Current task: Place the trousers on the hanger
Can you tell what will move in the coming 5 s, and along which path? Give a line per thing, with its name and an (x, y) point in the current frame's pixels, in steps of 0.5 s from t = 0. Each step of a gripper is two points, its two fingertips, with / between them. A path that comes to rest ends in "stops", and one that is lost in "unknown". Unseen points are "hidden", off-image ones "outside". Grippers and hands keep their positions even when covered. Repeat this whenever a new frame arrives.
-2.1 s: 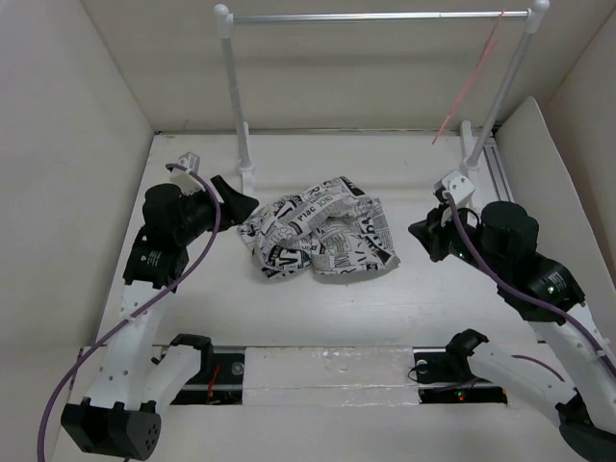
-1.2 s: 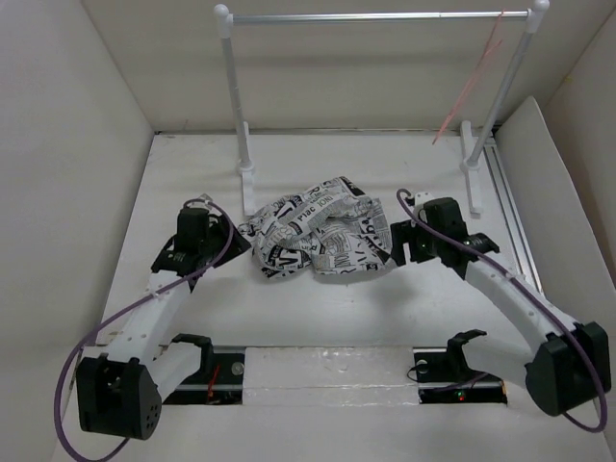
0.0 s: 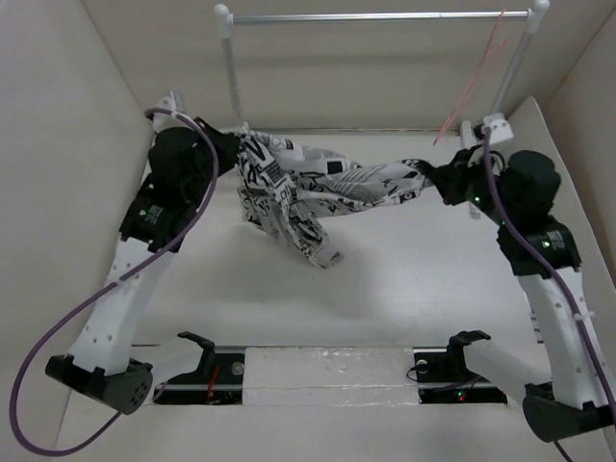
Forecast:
newspaper-print trousers: (308, 190) (335, 236) (352, 275) (358, 276) (358, 276) (340, 255) (329, 239) (327, 242) (330, 242) (338, 251) (322, 272)
robot's left gripper: (234, 140)/(237, 138) (209, 223)/(241, 208) (230, 265)/(256, 251) (242, 295)/(268, 279) (258, 280)/(260, 278) (226, 200)/(229, 198) (240, 183)/(269, 173) (237, 257)/(264, 243) (253, 257)/(255, 256) (195, 239)/(203, 233) (170, 238)/(199, 210)
robot's right gripper: (431, 169)/(431, 169) (460, 252)/(460, 252) (464, 237)/(498, 240) (407, 214)/(433, 210) (412, 224)/(412, 224) (462, 203)/(462, 203) (468, 190)/(490, 196) (399, 243)/(411, 240) (361, 273)/(361, 273) (382, 291)/(383, 291) (392, 266)/(392, 266)

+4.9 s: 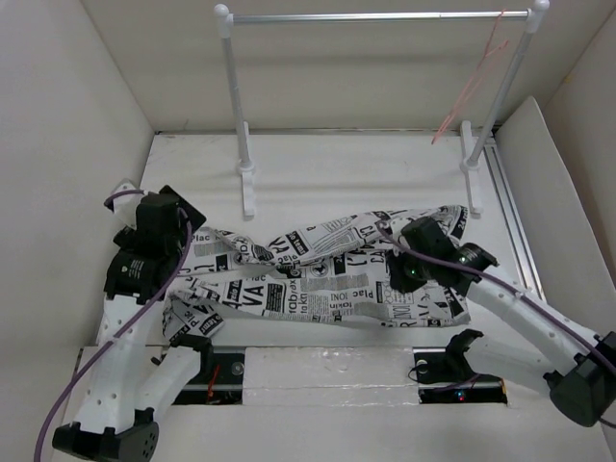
newspaper-print trousers: (322, 272) (322, 272) (322, 272) (332, 265) (346, 248) (346, 248) (346, 248) (346, 247) (344, 246) (344, 244) (346, 239)
robot's left gripper: (162, 241)/(193, 212) (182, 251)/(199, 227) (195, 233)/(198, 229) (191, 226)/(192, 224) (172, 199)/(173, 197) (174, 192)/(180, 184) (171, 252)/(177, 236) (172, 230)/(173, 228) (126, 190)/(127, 187) (159, 199)/(170, 183) (175, 200)/(191, 183)
robot's right gripper: (392, 285)/(395, 283) (421, 221)/(441, 221) (455, 228)/(476, 239) (468, 220)/(468, 220) (498, 193)/(498, 193) (497, 190)/(497, 190) (493, 198)/(493, 198) (495, 199)/(495, 199) (513, 195)/(513, 195) (490, 172)/(512, 180) (364, 190)/(364, 189)

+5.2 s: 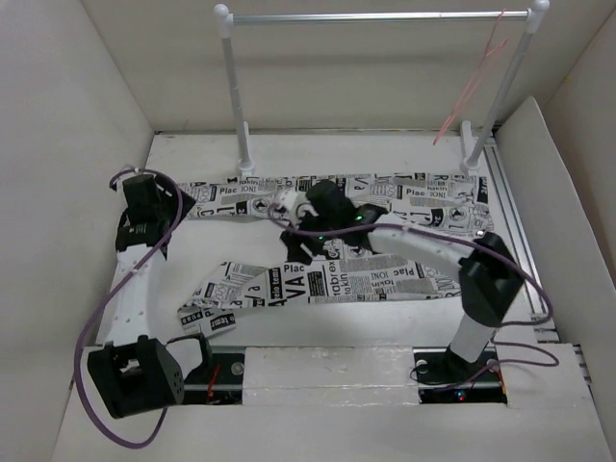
newspaper-print trousers: (346, 238) (346, 238) (349, 236) (356, 230) (361, 230) (361, 230) (355, 231) (345, 233) (343, 233) (344, 234) (347, 230)
robot's left gripper: (173, 216)/(189, 198) (163, 212)/(179, 193) (166, 221)/(182, 203) (161, 227)/(177, 209) (219, 248)/(237, 235) (241, 236)/(257, 227) (245, 228)/(247, 226) (133, 215)/(135, 212) (147, 215)/(149, 213) (164, 207)/(166, 204) (156, 205)/(159, 203)
robot's right gripper: (290, 255)/(298, 238) (236, 273)/(243, 257) (233, 269)/(233, 269) (262, 228)/(262, 228) (328, 272)/(333, 266) (323, 254)/(333, 240) (342, 243)/(355, 229) (399, 273)/(416, 268) (450, 267)/(466, 275) (485, 282)/(499, 296) (496, 276)/(496, 276)

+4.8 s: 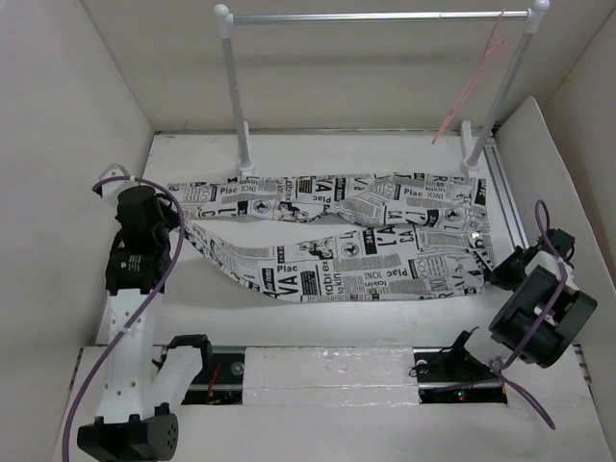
newspaper-print trousers: (344, 234) (351, 224) (346, 210) (342, 189) (342, 205) (342, 198) stops
robot's left gripper: (163, 207)/(165, 205) (155, 198)/(158, 196) (151, 192)/(153, 190) (156, 163)/(158, 162) (137, 202)/(139, 200) (161, 185)/(163, 184) (153, 193)/(176, 176) (168, 236)/(180, 213) (182, 214)/(187, 202) (179, 200)/(181, 197) (162, 210)/(178, 185)
robot's right gripper: (491, 280)/(492, 281) (526, 236)/(526, 236) (508, 195)/(508, 195) (498, 162)/(498, 162) (518, 183)/(518, 183) (489, 164)/(489, 164) (479, 161)/(497, 169) (456, 199)/(459, 201) (419, 213)/(425, 214) stops

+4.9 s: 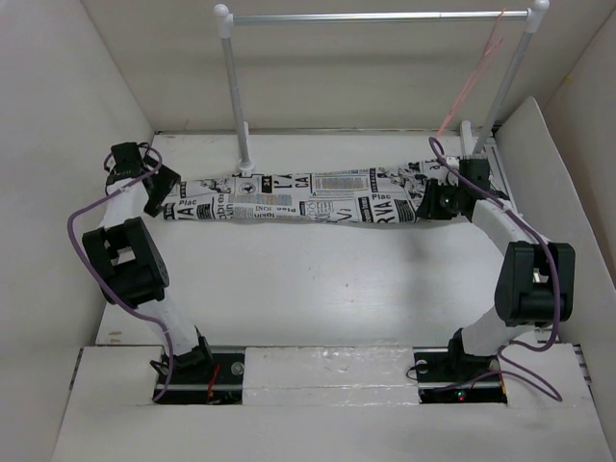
newspaper-print trousers: (342, 194) (342, 194) (342, 194) (336, 230) (333, 245) (327, 243) (346, 234) (359, 228) (358, 237) (372, 232) (372, 235)
robot's left gripper: (164, 206)/(179, 183) (177, 232)/(192, 208) (183, 209)/(184, 207) (165, 245)/(166, 243) (193, 220)/(210, 203) (301, 247)/(305, 246) (304, 264)/(307, 264) (369, 283)/(372, 283) (368, 279)/(371, 279) (374, 280)/(376, 280) (381, 286)/(384, 286)
robot's right gripper: (416, 214)/(423, 214) (438, 211)/(456, 220) (445, 215)/(445, 215) (458, 249)/(458, 250) (474, 251)/(496, 271) (481, 246)/(481, 246) (482, 183)/(484, 184) (490, 155)/(492, 155) (489, 170)/(491, 170) (494, 163)/(496, 163) (468, 146)/(470, 145)

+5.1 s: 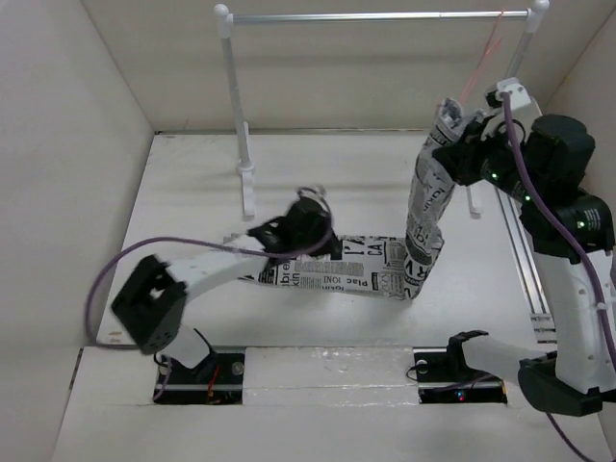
newspaper-print trousers: (371, 236) (320, 245) (300, 268) stops
pink wire hanger: (472, 81) (472, 81) (472, 81) (472, 81) (472, 81) (472, 78) (472, 70) (448, 139) (421, 183) (423, 203) (399, 248)
robot's left gripper: (340, 247)/(343, 247) (206, 192)/(211, 188) (203, 192)/(216, 183) (229, 242)/(238, 234) (222, 217)/(231, 208) (251, 209)/(261, 203) (328, 145)/(349, 143) (389, 149)/(414, 150) (404, 172)/(426, 174) (418, 177)/(420, 176) (390, 233)/(392, 232)
robot's right gripper: (436, 148)/(438, 147) (277, 186)/(279, 185) (256, 274)/(263, 265) (398, 158)/(413, 154) (453, 106)/(475, 109) (448, 110)/(448, 110) (460, 101)/(460, 101) (441, 176)/(441, 176) (419, 214)/(419, 214) (416, 232)/(418, 231) (424, 247)/(424, 247)

